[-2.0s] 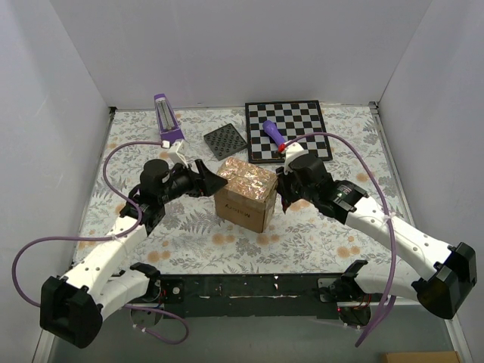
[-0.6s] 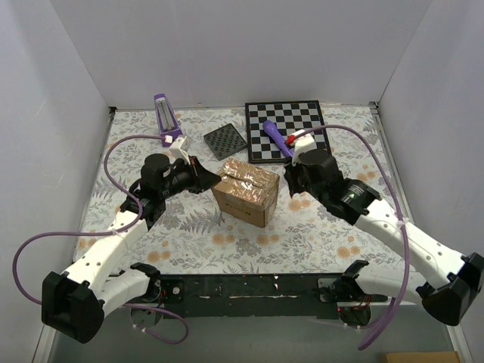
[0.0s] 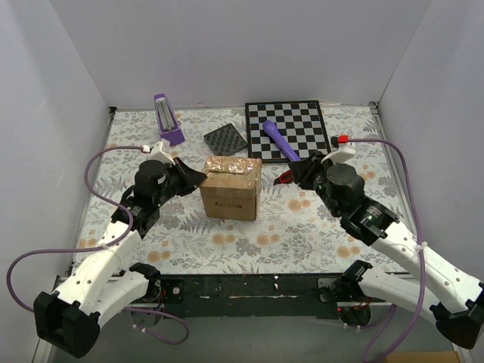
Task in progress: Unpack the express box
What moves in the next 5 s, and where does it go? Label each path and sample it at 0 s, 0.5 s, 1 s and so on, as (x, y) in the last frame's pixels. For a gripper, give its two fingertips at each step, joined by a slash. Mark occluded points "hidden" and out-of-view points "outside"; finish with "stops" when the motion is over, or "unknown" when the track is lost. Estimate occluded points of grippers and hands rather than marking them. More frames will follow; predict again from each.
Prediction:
red utility knife: (290, 175) (285, 166) (279, 161) stops
robot's right gripper: (292, 162)/(297, 163) (292, 150)/(296, 152) (285, 148)/(289, 149) (280, 152)/(284, 154) (288, 152)/(291, 153) stops

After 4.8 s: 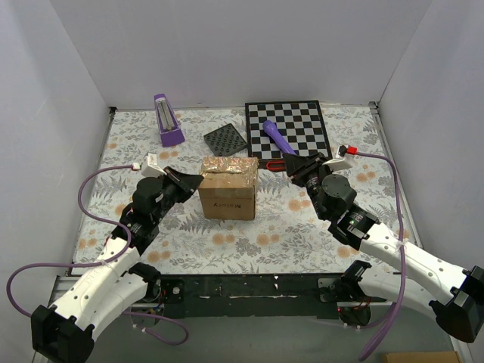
taped cardboard box: (228, 188) (228, 188) (228, 188) (228, 188) (228, 188) (226, 190) (223, 193) (219, 195) (224, 196) (234, 198) (245, 200)
red utility knife: (281, 165) (281, 165) (282, 164) (280, 164) (279, 163) (276, 168) (272, 175) (265, 181) (272, 172) (277, 169) (281, 167)
robot's left gripper: (201, 177)/(202, 176) (201, 177)/(202, 176) (201, 177)/(202, 176) (201, 177)/(202, 176) (201, 177)/(202, 176) (198, 176)/(199, 175) (193, 174)/(193, 172) (186, 173)/(187, 172) (194, 177)/(195, 176) (214, 190)/(215, 189) (217, 212)/(225, 205)
robot's right gripper: (286, 154)/(289, 155) (286, 153)/(290, 155) (289, 152)/(293, 154) (286, 152)/(290, 154) (284, 152)/(288, 154) (283, 156)/(286, 159) (277, 165)/(280, 167) (270, 170)/(272, 172) (278, 162)/(281, 163) (276, 143)/(280, 143) (281, 152)/(286, 151)

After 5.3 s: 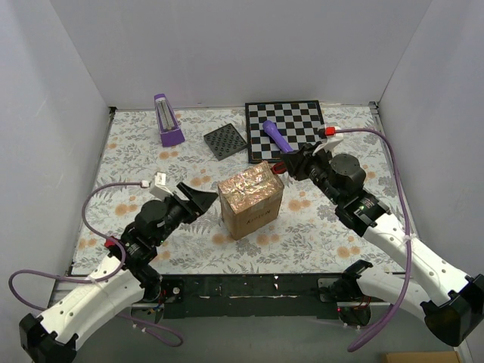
taped cardboard box: (250, 200) (250, 201) (249, 202) (247, 204) (246, 203) (239, 204) (230, 205) (230, 206) (229, 206) (231, 210) (233, 213)
red utility knife: (284, 166) (283, 167) (280, 167) (276, 168) (274, 165) (272, 159) (269, 154) (271, 157) (272, 161) (265, 160) (259, 161)
robot's left gripper: (205, 200)/(216, 193) (214, 152)/(236, 151) (239, 165)/(251, 172) (250, 173)/(252, 174) (249, 172)/(250, 173) (234, 164)/(236, 164) (221, 173)/(226, 173) (214, 166)/(230, 165) (183, 171)/(195, 166) (204, 209)/(204, 208) (194, 211)/(195, 211)
robot's right gripper: (282, 154)/(287, 153) (280, 156)/(285, 154) (272, 156)/(277, 153) (269, 156)/(273, 153) (267, 155)/(272, 152) (269, 137)/(274, 135) (265, 140)/(270, 137) (264, 142)/(269, 139) (275, 145)/(280, 144) (258, 145)/(262, 143) (256, 150)/(260, 148)

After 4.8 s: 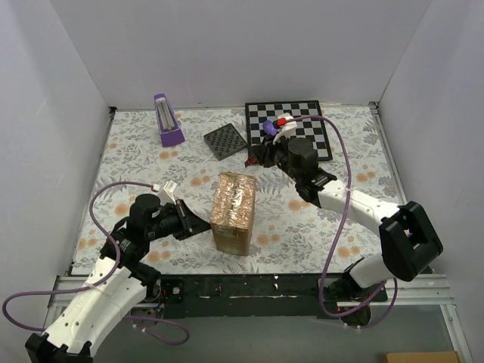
taped cardboard box: (233, 213) (233, 213) (233, 213) (235, 209) (237, 205) (240, 198) (243, 192) stops
red utility knife: (256, 157) (261, 166) (261, 168) (266, 175) (272, 181) (281, 187) (291, 193) hidden hidden hidden (273, 200)
robot's left gripper: (210, 225)/(211, 225) (208, 213)/(209, 213) (220, 245)/(221, 245) (223, 239)/(224, 239) (219, 226)/(220, 226) (215, 203)/(217, 203) (202, 176)/(209, 173) (190, 183)/(196, 179) (216, 210)/(218, 209) (216, 205)/(222, 202) (213, 194)/(222, 190)
robot's right gripper: (253, 146)/(257, 144) (256, 156)/(260, 154) (255, 158)/(259, 156) (253, 168)/(257, 165) (264, 172)/(268, 169) (276, 187)/(280, 185) (281, 195)/(286, 193) (298, 161)/(304, 161) (269, 152)/(274, 151) (265, 185)/(269, 184) (267, 194)/(272, 192)

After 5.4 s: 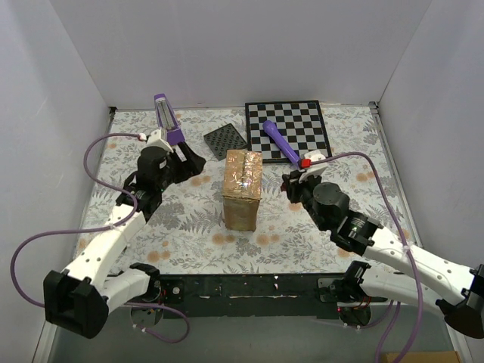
taped cardboard box: (242, 190) (242, 190) (242, 190) (241, 191) (242, 191) (243, 192) (244, 192) (247, 193) stops
red utility knife: (287, 187) (278, 187) (270, 182) (260, 191) (256, 195) (256, 196) (256, 197) (261, 193) (279, 179) (291, 169) hidden
robot's left gripper: (186, 167)/(205, 160) (216, 153)/(226, 151) (224, 164)/(231, 164) (225, 166)/(231, 166) (227, 167)/(230, 167) (228, 167)/(229, 167) (227, 170)/(233, 170) (231, 173)/(232, 173) (231, 172)/(232, 172) (226, 170)/(234, 169) (224, 174)/(237, 171)
robot's right gripper: (284, 174)/(290, 172) (278, 177)/(283, 174) (258, 177)/(262, 171) (243, 190)/(245, 183) (236, 196)/(238, 189) (236, 196)/(238, 189) (238, 195)/(240, 189) (238, 196)/(240, 189) (245, 185)/(248, 179) (289, 159)/(295, 156) (284, 175)/(289, 173)

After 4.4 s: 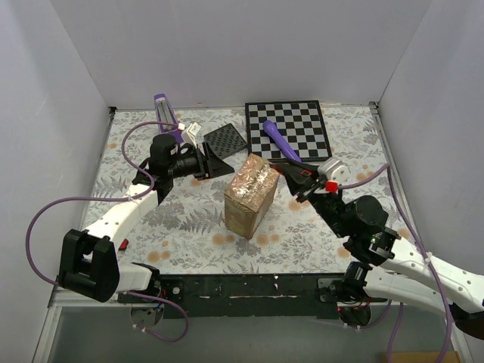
taped cardboard box: (251, 196) (248, 194) (246, 193) (247, 191) (249, 191) (247, 188) (244, 183) (241, 179) (237, 183) stops
red utility knife: (291, 169) hidden hidden (273, 185) (277, 183) (280, 179) (282, 176) (283, 172) (285, 176) (287, 179) (281, 173)
robot's left gripper: (227, 170)/(234, 169) (224, 171)/(237, 168) (230, 181)/(242, 179) (231, 181)/(241, 180) (229, 172)/(243, 169) (234, 174)/(244, 171) (234, 171)/(237, 170) (229, 160)/(232, 159) (218, 172)/(238, 166) (200, 149)/(220, 140) (210, 159)/(228, 154)
robot's right gripper: (280, 162)/(286, 158) (288, 171)/(294, 169) (267, 182)/(271, 179) (268, 180)/(272, 176) (274, 176)/(279, 173) (270, 175)/(274, 172) (270, 174)/(274, 171) (279, 163)/(284, 159) (281, 166)/(286, 163) (282, 169)/(287, 166) (276, 172)/(280, 168)

